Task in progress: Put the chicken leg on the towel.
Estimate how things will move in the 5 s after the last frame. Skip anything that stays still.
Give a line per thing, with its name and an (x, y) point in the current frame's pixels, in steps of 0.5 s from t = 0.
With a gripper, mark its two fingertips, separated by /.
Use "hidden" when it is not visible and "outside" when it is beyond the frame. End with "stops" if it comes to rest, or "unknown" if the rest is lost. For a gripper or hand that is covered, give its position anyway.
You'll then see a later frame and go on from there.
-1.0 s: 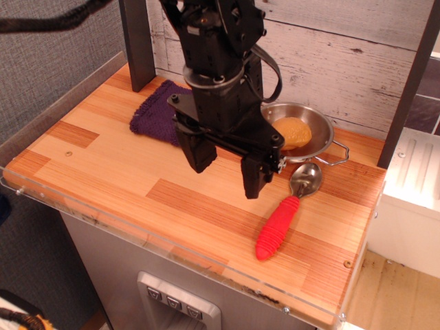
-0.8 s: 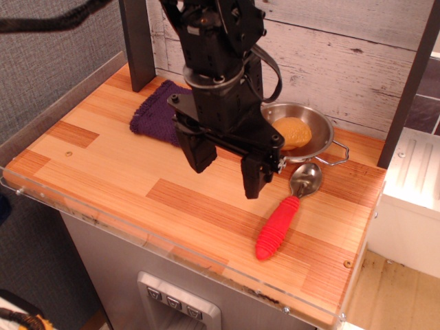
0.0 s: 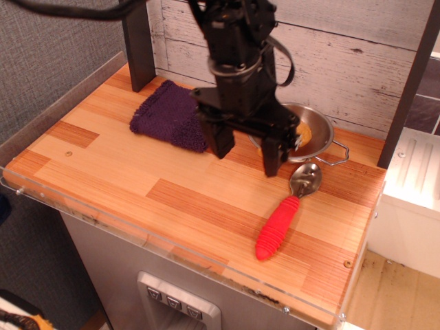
orange toy chicken leg: (286, 136) (286, 136) (286, 136) (281, 137) (291, 129) (288, 95) (232, 55) (177, 64) (181, 85) (184, 97) (185, 100)
black robot gripper: (223, 155)/(272, 173) (246, 133)/(293, 148) (254, 140)/(298, 153) (254, 153)/(290, 164) (261, 157)/(279, 164) (253, 123)/(272, 129) (199, 85)/(218, 92) (144, 93)/(166, 99) (154, 109)/(172, 113) (154, 111)/(185, 117) (144, 96)/(187, 106)

